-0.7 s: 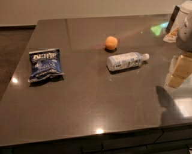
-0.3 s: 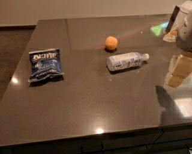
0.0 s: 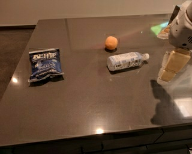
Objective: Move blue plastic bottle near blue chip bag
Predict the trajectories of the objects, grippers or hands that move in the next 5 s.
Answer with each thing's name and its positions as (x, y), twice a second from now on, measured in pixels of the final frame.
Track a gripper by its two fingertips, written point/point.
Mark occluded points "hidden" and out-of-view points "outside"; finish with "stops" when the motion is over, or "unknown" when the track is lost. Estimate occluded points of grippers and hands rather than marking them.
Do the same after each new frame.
blue-labeled plastic bottle: (127, 61) (127, 61) (127, 61) (127, 61) (127, 61) (127, 61) (127, 62) (128, 63) (124, 64) (116, 66) (102, 66)
robot gripper: (161, 82)/(159, 36) (151, 75)/(148, 35) (144, 70)/(139, 35) (138, 69)/(133, 38) (136, 72)/(130, 43) (134, 73)/(127, 48) (132, 71)/(127, 53) (131, 69)/(127, 55) (127, 70)/(123, 55) (119, 73)/(116, 57) (105, 74)/(103, 58)

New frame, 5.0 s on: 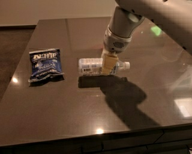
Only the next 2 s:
blue-labeled plastic bottle: (102, 66) (93, 66) (89, 68) (88, 68) (86, 67)
robot gripper: (105, 74)/(103, 58) (95, 74)/(95, 58) (91, 74)/(91, 59) (89, 75)/(89, 60) (88, 74)/(88, 59)

